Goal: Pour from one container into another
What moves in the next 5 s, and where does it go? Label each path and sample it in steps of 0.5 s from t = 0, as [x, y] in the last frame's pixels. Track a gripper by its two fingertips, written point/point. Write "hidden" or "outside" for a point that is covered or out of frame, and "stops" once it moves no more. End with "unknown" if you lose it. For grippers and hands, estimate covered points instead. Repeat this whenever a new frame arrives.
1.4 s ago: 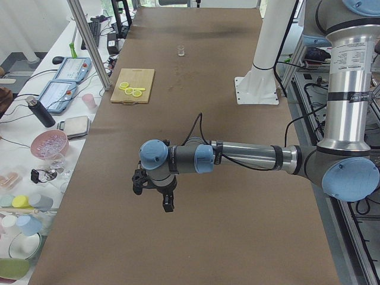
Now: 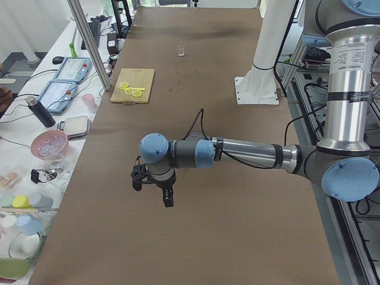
robot's left gripper: [171, 203]/[170, 182] [173, 192]/[168, 172] [176, 170]/[169, 152] [183, 151]/[175, 136] [181, 138]/[174, 123] [186, 135]/[181, 122] [195, 134]/[189, 121] [192, 136]/[188, 123] [185, 141]/[183, 127] [181, 150]/[179, 137] [179, 151]/[177, 137]
robot's right gripper: [196, 9]/[194, 4] [192, 8]/[190, 4] [189, 10]/[185, 7] [187, 12]/[180, 10] [186, 13]/[178, 11] [187, 14]/[177, 12] [190, 18]/[180, 17] [190, 24]/[180, 21] [189, 30]/[180, 26] [188, 35]/[178, 31] [189, 36]/[179, 32]

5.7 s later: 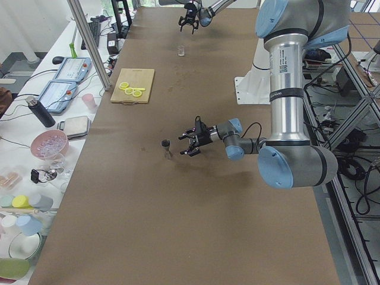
steel jigger: [167, 148] [167, 148] [167, 148] [167, 148] [167, 148] [167, 148] [167, 148] [166, 148] [166, 148] [163, 143] [160, 137]
robot's left gripper: [180, 153]/[179, 140] [179, 158]/[178, 144] [176, 158]/[174, 144] [173, 158]/[171, 145] [170, 159]/[169, 146] [168, 159]/[166, 147] [165, 158]/[164, 146] [162, 155]/[161, 145] [161, 154]/[160, 150] [159, 154]/[159, 151] [155, 150]/[155, 147]
robot's right gripper: [192, 36]/[181, 33] [192, 38]/[182, 36] [190, 40]/[180, 38] [188, 43]/[177, 41] [187, 47]/[177, 45] [189, 50]/[178, 48] [188, 51]/[177, 50] [187, 53]/[177, 52] stops

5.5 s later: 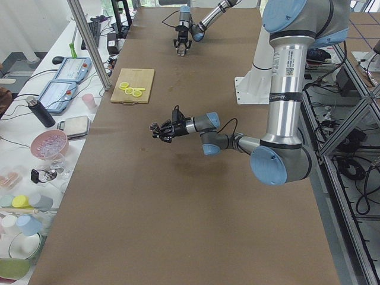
steel jigger: [157, 131] [159, 114] [160, 96] [162, 81] [168, 77] [173, 72] [179, 68] [181, 66] [183, 64] stops
small clear glass cup: [181, 51] [178, 48] [175, 46] [172, 42] [170, 38] [168, 33] [167, 29] [172, 27] [174, 29] stops
robot's left gripper: [153, 137]/[153, 134] [151, 123]/[152, 121] [151, 103]/[152, 101] [158, 83]/[159, 81] [168, 74]/[170, 73] [171, 72]/[173, 70] [173, 69]/[175, 68] [176, 67]/[179, 66] [179, 63]/[181, 62] stops
robot's right gripper: [186, 55]/[178, 55] [184, 55]/[179, 55] [181, 52]/[175, 51] [174, 49]/[168, 48] [170, 45]/[164, 44] [167, 39]/[161, 38] [170, 36]/[163, 34] [175, 33]/[169, 32] [179, 34]/[173, 33] [179, 38]/[172, 37] [178, 37]/[171, 36]

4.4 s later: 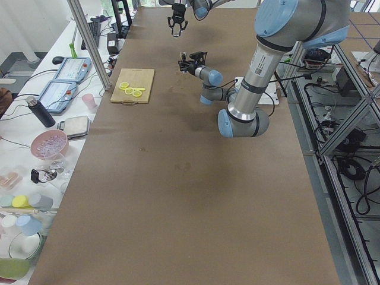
small clear glass cup: [176, 31] [175, 30] [177, 30] [180, 31] [182, 34] [183, 37] [183, 38] [183, 40] stops
robot's right gripper: [179, 38]/[173, 36] [178, 37]/[171, 36] [181, 36]/[175, 35] [183, 38]/[176, 37] [185, 40]/[178, 40] [188, 42]/[181, 41] [189, 43]/[182, 43] [188, 45]/[181, 44] [186, 47]/[179, 46] stops

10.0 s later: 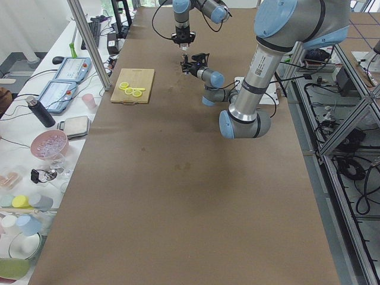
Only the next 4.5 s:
steel jigger: [186, 64] [186, 64] [186, 65] [186, 65] [186, 65] [186, 64] [186, 65] [181, 67] [175, 68] [167, 68]
small clear glass cup: [184, 46] [184, 46] [184, 45] [183, 45] [182, 41] [181, 37] [179, 33] [177, 27] [175, 24] [173, 22]
robot's left gripper: [181, 64]/[183, 63] [181, 64]/[184, 63] [181, 64]/[184, 64] [181, 64]/[184, 64] [181, 64]/[184, 64] [182, 64]/[184, 63] [181, 64]/[184, 64] [176, 68]/[178, 67] [171, 67]/[174, 67] [161, 68]/[163, 67]
robot's right gripper: [188, 48]/[181, 48] [188, 47]/[181, 48] [188, 47]/[181, 48] [188, 47]/[181, 48] [188, 46]/[181, 47] [187, 44]/[180, 44] [184, 38]/[176, 38] [181, 32]/[174, 32] [178, 28]/[171, 27] [177, 27]/[171, 26]

